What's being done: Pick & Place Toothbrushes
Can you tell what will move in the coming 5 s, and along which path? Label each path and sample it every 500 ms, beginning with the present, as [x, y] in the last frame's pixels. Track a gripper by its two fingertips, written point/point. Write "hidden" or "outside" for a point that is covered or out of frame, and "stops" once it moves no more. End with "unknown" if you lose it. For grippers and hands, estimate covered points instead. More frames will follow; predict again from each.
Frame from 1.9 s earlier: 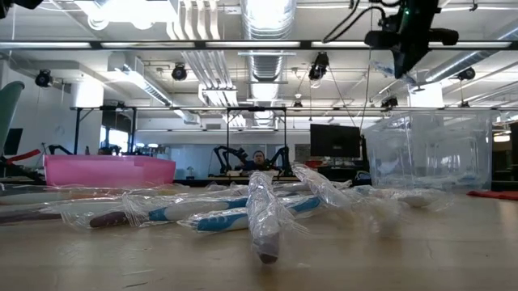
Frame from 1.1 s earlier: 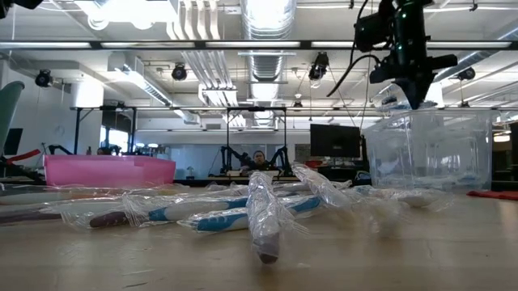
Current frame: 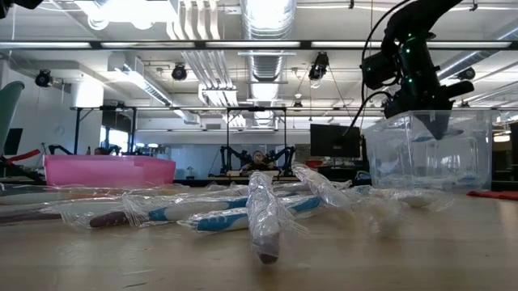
wrapped blue and white toothbrush: [430, 136] [430, 137] [429, 172] [429, 177] stops
robot's right gripper: [441, 140]/[442, 139] [438, 141]/[443, 139] [431, 138]/[442, 134] [414, 110]/[428, 108] [409, 87]/[417, 88] [388, 70]/[391, 72] [348, 60]/[347, 60] [338, 86]/[337, 86] [363, 122]/[358, 122] [375, 149]/[358, 149] [376, 165]/[363, 165]

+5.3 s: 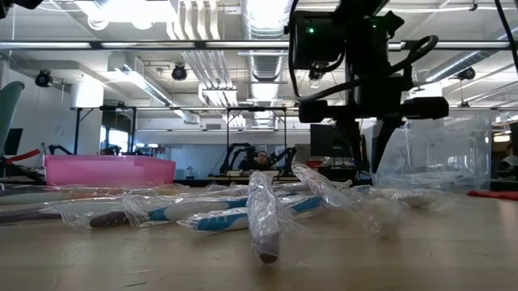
wrapped orange and white toothbrush: [393, 196] [393, 196] [394, 187] [396, 171] [398, 155] [341, 108] [257, 48] [221, 27] [223, 18] [224, 9] [223, 5]
robot's left gripper: outside outside outside outside outside outside outside outside outside outside [152, 24]/[160, 18]
robot's right gripper: [374, 172]/[363, 172] [377, 177]/[364, 177] [382, 197]/[370, 197] [385, 206]/[374, 205] [412, 176]/[410, 176] [343, 113]/[342, 113] [245, 51]/[245, 51] [213, 12]/[213, 12] outside outside outside

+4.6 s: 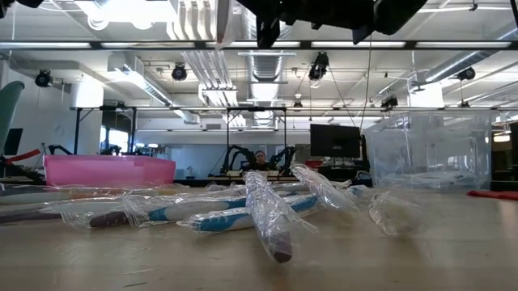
wrapped orange and white toothbrush: [224, 7] [222, 5] [221, 3] [220, 2] [220, 2] [220, 3] [207, 10] [186, 22] [165, 34] [156, 78] [141, 118]
robot's left gripper: outside [159, 26]/[167, 19] outside outside outside outside outside outside [162, 42]/[164, 41] [150, 91]/[153, 91] [140, 121]/[143, 121]
robot's right gripper: outside outside outside outside outside outside outside [276, 57]/[281, 69] [291, 63]/[297, 74] [293, 67]/[299, 79] [298, 76]/[304, 86]

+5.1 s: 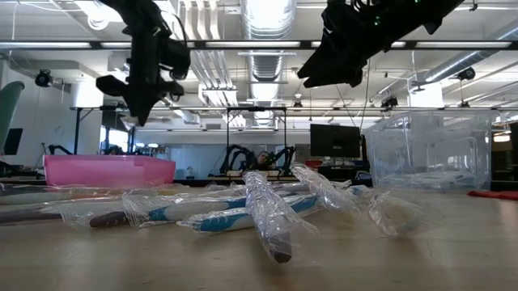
wrapped orange and white toothbrush: [136, 121] [125, 143] [125, 151] hidden hidden hidden hidden hidden hidden hidden hidden
robot's left gripper: [136, 123]/[139, 123] [118, 145]/[122, 146] [117, 156]/[121, 157] [119, 157]/[127, 158] [119, 156]/[130, 157] [129, 143]/[140, 142] [144, 111]/[154, 108] [228, 62]/[235, 55] [267, 97]/[276, 89] [288, 137]/[304, 126] [286, 174]/[304, 167]
robot's right gripper: [298, 77]/[304, 86] [298, 77]/[304, 86] [298, 77]/[304, 87] [298, 76]/[305, 87] [297, 75]/[305, 87] [299, 76]/[304, 85] [299, 77]/[304, 85] [306, 72]/[309, 79] [338, 58]/[339, 64] [344, 50]/[344, 54] [343, 51]/[344, 55]

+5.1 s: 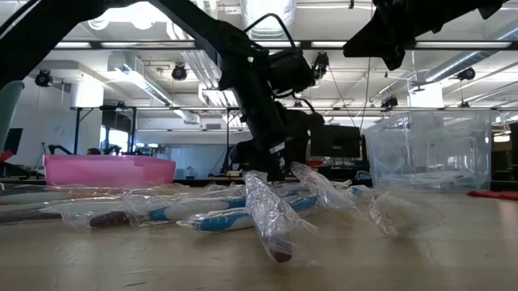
wrapped pale toothbrush: [280, 188] [280, 188] [288, 182] [306, 165] [334, 103] hidden hidden hidden hidden hidden hidden
robot's left gripper: [283, 185]/[302, 180] [280, 194]/[299, 191] [283, 194]/[289, 194] [305, 172]/[308, 172] [345, 98]/[347, 97] outside outside outside outside outside outside
robot's right gripper: [343, 50]/[344, 55] [343, 49]/[344, 56] [343, 48]/[343, 56] [343, 48]/[343, 56] [343, 52]/[344, 56] [344, 54]/[344, 56] [344, 53]/[344, 58] [344, 53]/[345, 60] [344, 52]/[345, 61] [345, 54]/[346, 66] [348, 67]/[351, 80]

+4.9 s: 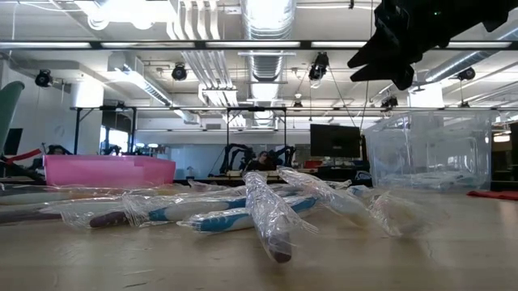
robot's left gripper: outside outside outside outside outside outside outside outside outside [148, 3]/outside [188, 18]/[194, 1]

